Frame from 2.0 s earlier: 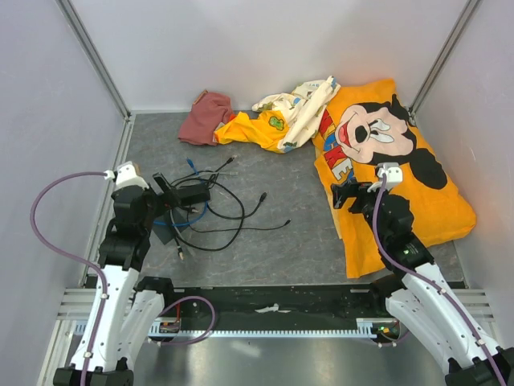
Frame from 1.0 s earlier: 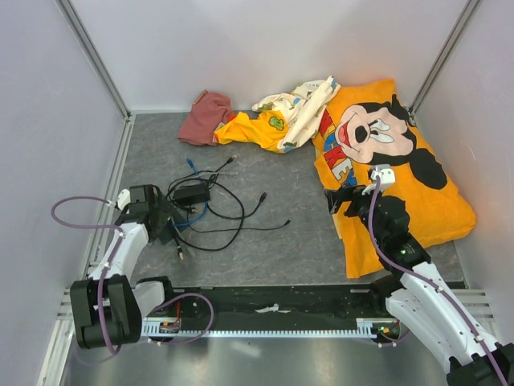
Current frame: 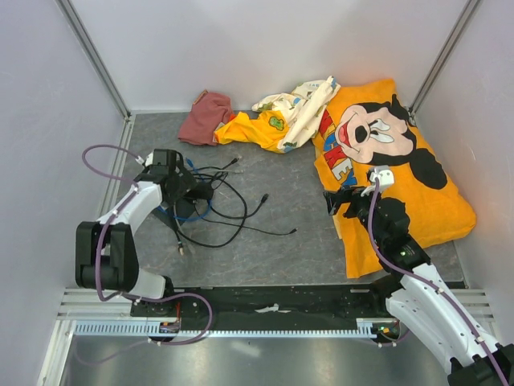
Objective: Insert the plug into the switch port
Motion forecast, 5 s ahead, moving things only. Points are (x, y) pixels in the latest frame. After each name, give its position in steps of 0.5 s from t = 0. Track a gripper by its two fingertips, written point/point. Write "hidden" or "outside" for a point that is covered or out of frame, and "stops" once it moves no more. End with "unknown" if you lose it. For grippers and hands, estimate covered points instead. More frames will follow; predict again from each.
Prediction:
black network switch: (171, 209) (169, 207) (168, 207) (168, 207) (179, 204) (193, 200) (202, 200) (194, 204) (186, 205) stops
blue ethernet cable: (196, 203) (207, 198) (238, 184) (235, 183) (236, 183) (238, 183) (241, 184) stops
black power adapter with cord: (197, 191) (217, 179) (248, 165) stops
looped black cables: (214, 206) (223, 200) (247, 188) (247, 187) (249, 187) (252, 187) (258, 187) stops
robot's left gripper: (174, 202)/(193, 187) (213, 185)/(234, 177) (277, 160)/(300, 159) (154, 184)/(175, 168) (143, 204)/(160, 186) (160, 187)/(179, 175) (201, 190)/(224, 193) (186, 211)/(210, 214) (174, 212)/(200, 207) (179, 189)/(206, 188) (199, 192)/(223, 198)
robot's right gripper: (325, 191)/(350, 187) (325, 191)/(351, 187) (324, 192)/(349, 188) (315, 197)/(339, 189) (312, 199)/(335, 189) (291, 218)/(306, 203) (277, 237)/(288, 218) (277, 239)/(290, 220) (279, 234)/(295, 218) (288, 225)/(308, 217) (295, 242)/(315, 242)

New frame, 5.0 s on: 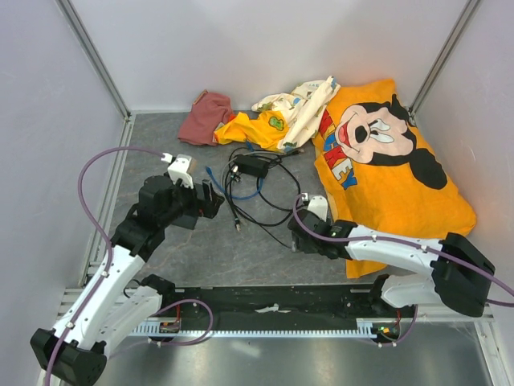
robot's left gripper: (199, 192)/(223, 198) (199, 192)/(223, 200) (200, 193)/(223, 201) (200, 193)/(223, 201) (200, 194)/(223, 201) (198, 194)/(221, 200) (204, 194)/(227, 201) (237, 193)/(250, 195) (254, 199)/(254, 199) (249, 203)/(249, 203) (249, 201)/(249, 201)
robot's right gripper: (295, 243)/(314, 242) (291, 242)/(301, 244) (299, 246)/(307, 250) (302, 247)/(303, 247) (299, 178)/(299, 178) (337, 59)/(337, 59) (261, 177)/(261, 177) (246, 180)/(246, 180) (247, 184)/(249, 182) (244, 191)/(249, 184) (239, 196)/(241, 192)

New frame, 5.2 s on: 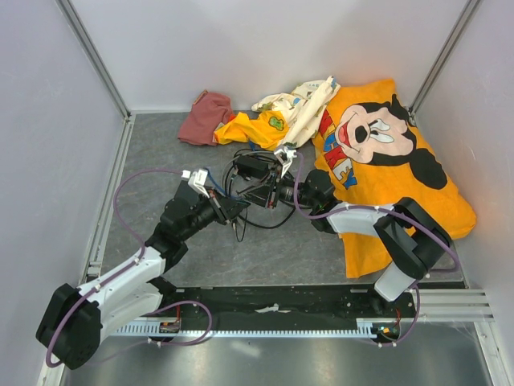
robot's left gripper: (249, 202)/(249, 202) (240, 202)/(244, 202) (185, 178)/(205, 170) (174, 186)/(194, 179) (175, 190)/(194, 184) stops
robot's right gripper: (239, 196)/(240, 194) (238, 196)/(238, 196) (235, 191)/(235, 191) (215, 196)/(215, 196) (217, 198)/(217, 198) (214, 195)/(214, 195) stops

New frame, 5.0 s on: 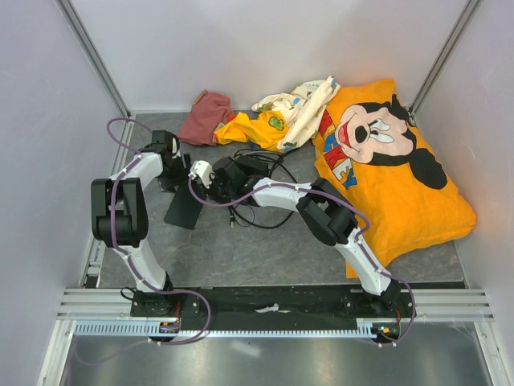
black network switch: (186, 205) (186, 205) (187, 205) (189, 205) (190, 205) (191, 205) (192, 206) (197, 209) (222, 222) (254, 230) (259, 229)
looped black cables: (260, 188) (260, 188) (260, 188) (260, 188) (260, 188) (260, 188) (260, 188) (261, 188) (267, 187) (272, 184) (272, 183)
robot's left gripper: (177, 191)/(196, 186) (179, 191)/(198, 186) (181, 191)/(200, 186) (183, 189)/(202, 186) (184, 188)/(203, 185) (180, 190)/(203, 187) (180, 195)/(202, 189) (179, 204)/(201, 195) (202, 225)/(222, 218) (250, 248)/(271, 245) (238, 208)/(258, 203)
robot's right gripper: (211, 195)/(211, 195) (210, 195)/(210, 195) (209, 195)/(209, 195) (209, 194)/(209, 194) (211, 197)/(214, 193) (220, 191)/(224, 184) (218, 197)/(222, 189) (231, 203)/(244, 184) (249, 206)/(265, 188) (269, 210)/(289, 195) (281, 207)/(303, 192)

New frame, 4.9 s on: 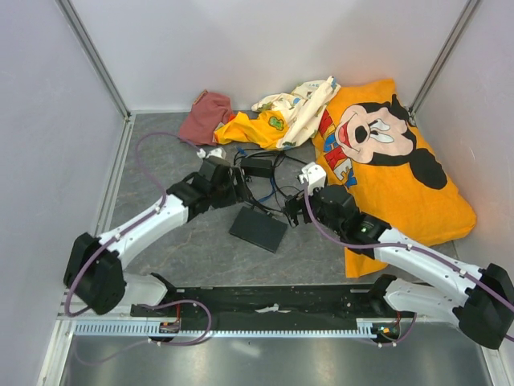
black network switch: (259, 229) (259, 229) (258, 229) (256, 229) (275, 214) (288, 206) stops
blue ethernet cable: (253, 186) (253, 186) (251, 187) (242, 187) (241, 185) (241, 184) (241, 184) (241, 184) (241, 184) (239, 182) (225, 168)
black power adapter with cord: (256, 167) (256, 167) (257, 167) (252, 167) (246, 170) (246, 170) (246, 170) (246, 170) (246, 170) (245, 169) (240, 167)
looped black cables: (272, 183) (274, 182) (272, 181) (251, 177) (236, 176) stops
robot's left gripper: (231, 201)/(252, 196) (237, 171)/(258, 170) (232, 176)/(251, 179) (193, 188)/(211, 185) (176, 187)/(195, 179) (194, 197)/(213, 190) (208, 192)/(219, 188) (207, 209)/(218, 205) (211, 193)/(219, 189) (214, 194)/(215, 193) (200, 126)/(200, 126)
robot's right gripper: (282, 207)/(304, 192) (278, 223)/(297, 206) (260, 245)/(274, 225) (254, 240)/(271, 220) (283, 220)/(307, 211) (290, 216)/(314, 209) (284, 219)/(307, 208) stops

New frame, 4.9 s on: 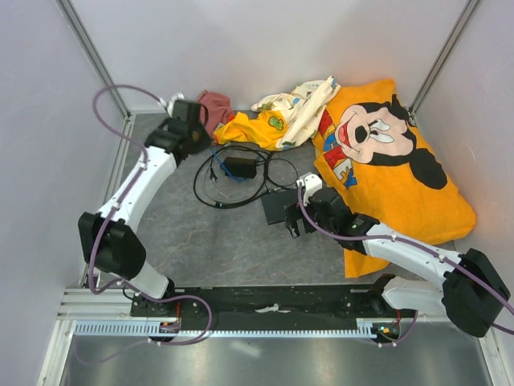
blue ethernet cable: (229, 171) (199, 140) (226, 211) (245, 248) (254, 256) (258, 254) (262, 251) (263, 253) (263, 253) (261, 255) (255, 269)
robot's left gripper: (208, 143)/(208, 143) (171, 120)/(171, 120) (229, 190)/(229, 190) (247, 210)/(247, 210) (254, 215)/(254, 215) (258, 213)/(258, 213) (250, 198)/(262, 208) (274, 184)/(286, 196) (283, 185)/(291, 194) (288, 192)/(288, 192) (270, 211)/(270, 211)
robot's right gripper: (286, 223)/(308, 211) (286, 223)/(308, 211) (279, 200)/(300, 190) (276, 188)/(297, 177) (274, 176)/(287, 169) (279, 174)/(280, 173) (284, 178)/(284, 178) (288, 185)/(288, 185) (289, 184)/(289, 184) (289, 184)/(289, 184) (287, 170)/(307, 171)

